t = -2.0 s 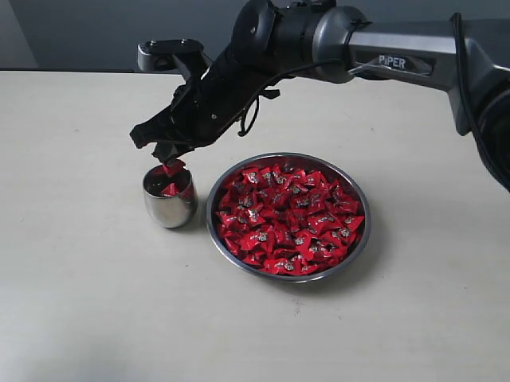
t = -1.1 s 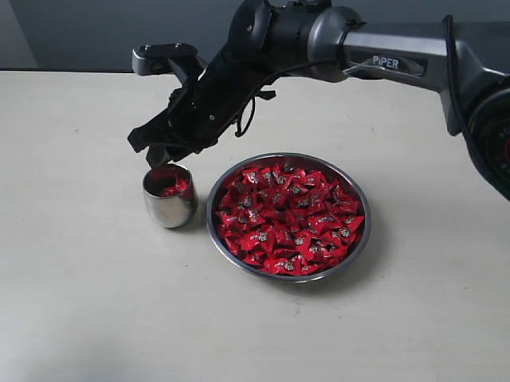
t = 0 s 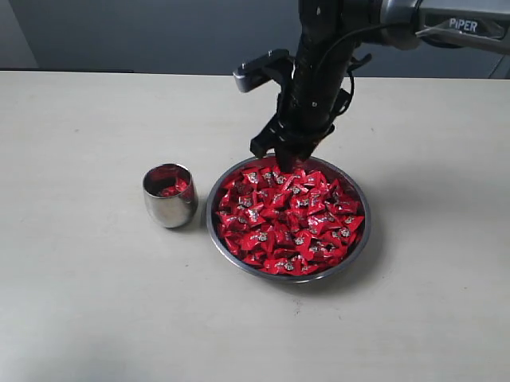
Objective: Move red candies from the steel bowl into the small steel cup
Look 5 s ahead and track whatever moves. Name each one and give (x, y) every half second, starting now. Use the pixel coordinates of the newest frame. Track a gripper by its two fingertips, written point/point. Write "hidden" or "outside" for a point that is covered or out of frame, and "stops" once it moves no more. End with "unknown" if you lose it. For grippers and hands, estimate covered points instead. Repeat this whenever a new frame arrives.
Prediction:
red wrapped candy: (316, 202) (316, 202) (316, 203) (316, 205) (316, 207) (314, 185) (277, 152) (201, 139) (167, 158) (166, 166) (167, 176)
robot's right gripper: (277, 172)/(295, 160) (308, 192)/(327, 179) (299, 194)/(318, 183) (304, 214)/(324, 203) (310, 216)/(321, 209) (309, 205)/(320, 199) (274, 143)/(286, 138) (176, 131)/(189, 126) (152, 156)/(165, 152) (155, 170)/(167, 165) (156, 172)/(168, 167)

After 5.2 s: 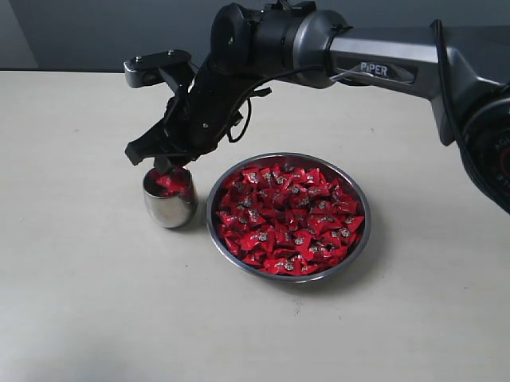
robot's right gripper: (153, 173)/(171, 166) (152, 170)/(176, 160) (266, 158)/(286, 145) (294, 172)/(315, 159) (332, 206)/(351, 188) (330, 192)/(348, 173) (344, 198)/(349, 185) (329, 192)/(337, 175) (329, 216)/(338, 195) (328, 223)/(337, 202) (334, 227)/(342, 207)

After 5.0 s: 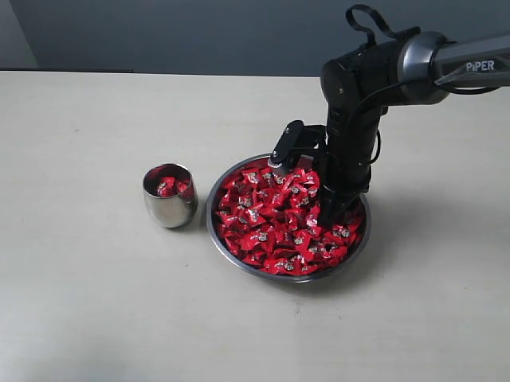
red wrapped candy: (323, 223) (323, 221) hidden hidden hidden hidden hidden hidden (171, 187) stops
robot's right gripper: (334, 227)/(342, 207) (338, 219)/(342, 209) (325, 177)/(331, 167) (178, 125)/(189, 120) (145, 174)/(155, 168) (159, 182)/(168, 174) (153, 188)/(173, 172) (171, 119)/(192, 100) (246, 122)/(268, 107) (251, 176)/(273, 165) (238, 179)/(260, 169)

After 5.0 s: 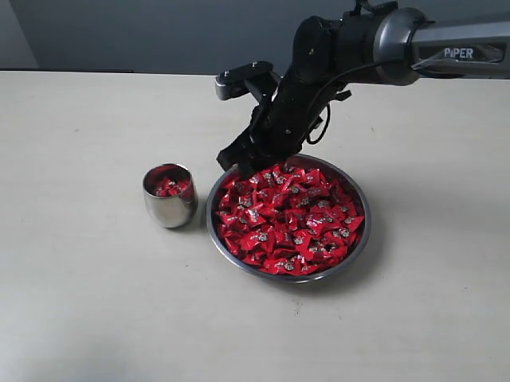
red wrapped candy: (233, 220) (233, 220) (233, 220) (233, 220) (233, 220) (233, 221) (232, 219) (228, 201) (207, 154) (157, 121) (169, 159)
robot's right gripper: (238, 179)/(260, 169) (209, 230)/(229, 213) (228, 229)/(232, 205) (223, 226)/(223, 201) (234, 227)/(232, 201) (227, 235)/(226, 210) (229, 236)/(229, 223) (233, 218)/(232, 205) (190, 158)/(195, 145) (152, 134)/(163, 126) (150, 166)/(163, 159)

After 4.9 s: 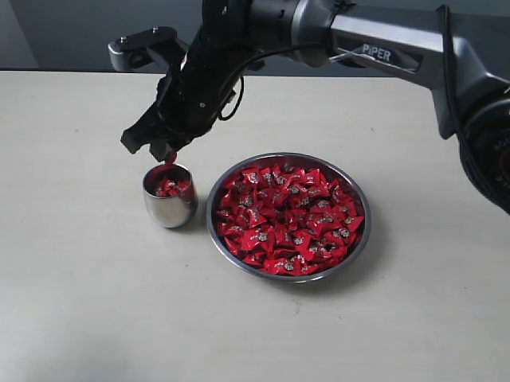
red wrapped candy: (169, 157) (167, 170) stops
robot's right gripper: (151, 158)/(164, 152) (149, 169)/(164, 161) (147, 170)/(167, 160) (158, 130)/(158, 130) (171, 119)/(171, 119) (193, 71)/(193, 71) (306, 88)/(307, 88) (363, 126)/(363, 126) (358, 158)/(358, 158) (329, 205)/(329, 205) (288, 191)/(288, 191)

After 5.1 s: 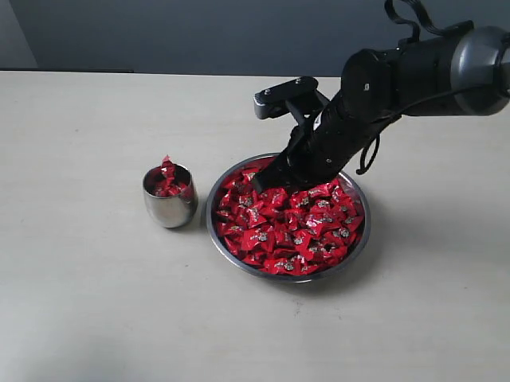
robot's right gripper: (285, 190)/(285, 190) (267, 216)/(267, 216) (268, 228)/(268, 228) (262, 242)/(262, 242) (234, 243)/(234, 243) (247, 258)/(248, 233) (252, 260)/(253, 236) (258, 256)/(259, 232) (258, 262)/(259, 238) (258, 255)/(259, 245) (259, 213)/(261, 201)

